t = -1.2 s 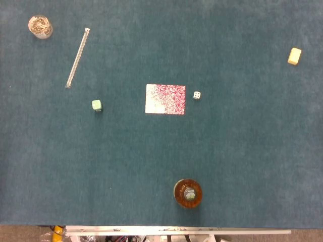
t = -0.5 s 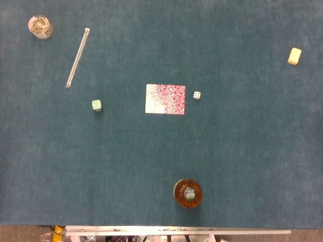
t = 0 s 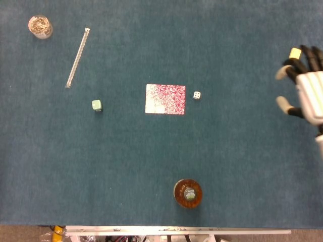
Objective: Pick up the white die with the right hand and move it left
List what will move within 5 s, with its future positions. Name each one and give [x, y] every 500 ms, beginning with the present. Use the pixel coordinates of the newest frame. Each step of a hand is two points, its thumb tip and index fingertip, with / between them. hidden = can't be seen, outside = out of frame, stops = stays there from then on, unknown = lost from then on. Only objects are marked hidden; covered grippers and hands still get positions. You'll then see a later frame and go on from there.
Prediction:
white die: [197, 95] [197, 95] [197, 95] [197, 95] [197, 95] [197, 95] [198, 94] [207, 90] [194, 82] [152, 76] [98, 77]
white robot hand with black fingers: [278, 98]/[277, 78] [239, 99]/[235, 81] [213, 102]/[210, 86] [202, 103]/[198, 88] [197, 102]/[194, 90] [196, 100]/[194, 91] [197, 99]/[196, 91] [206, 95]/[205, 86] [198, 90]/[192, 72] [198, 88]/[187, 62] [234, 92]/[226, 62]

